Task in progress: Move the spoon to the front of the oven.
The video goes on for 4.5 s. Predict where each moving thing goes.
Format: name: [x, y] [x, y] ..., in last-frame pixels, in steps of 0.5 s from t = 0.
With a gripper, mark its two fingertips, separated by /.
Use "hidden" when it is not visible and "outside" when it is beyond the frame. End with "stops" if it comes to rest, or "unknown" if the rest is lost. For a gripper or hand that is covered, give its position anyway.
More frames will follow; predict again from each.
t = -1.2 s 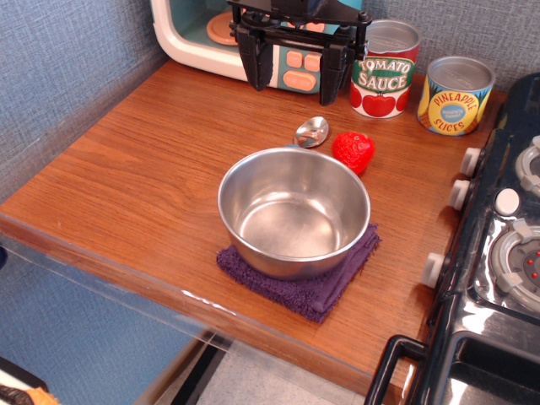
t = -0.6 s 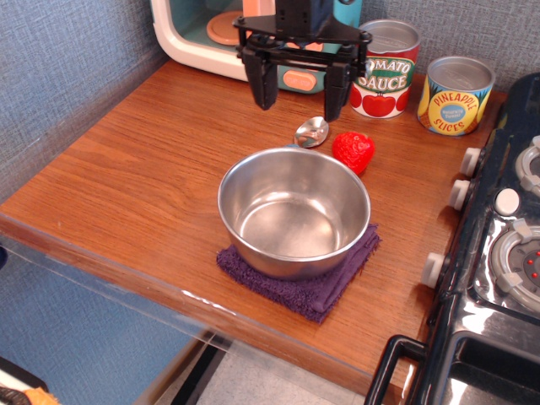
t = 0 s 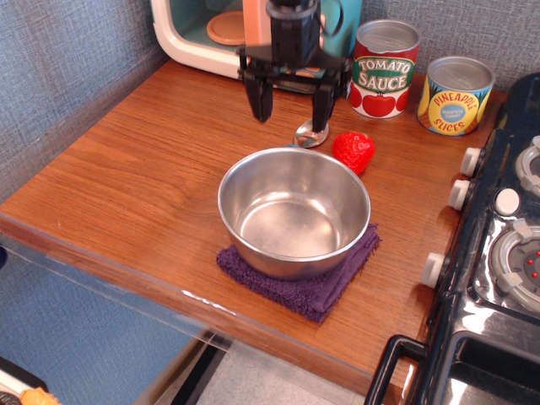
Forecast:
spoon with blue handle: [285, 155] [285, 155] [285, 155] [283, 155] [258, 123] [227, 92] [191, 103] [162, 111] stops
black robot gripper: [262, 121]/[319, 132] [265, 154]/[313, 166] [260, 163]/[305, 174] [260, 164]/[290, 172] [239, 130]/[265, 138] [210, 99]/[236, 106] [171, 110]/[195, 118] [140, 118]/[162, 128] [137, 121]/[165, 132] [135, 101]/[180, 114]

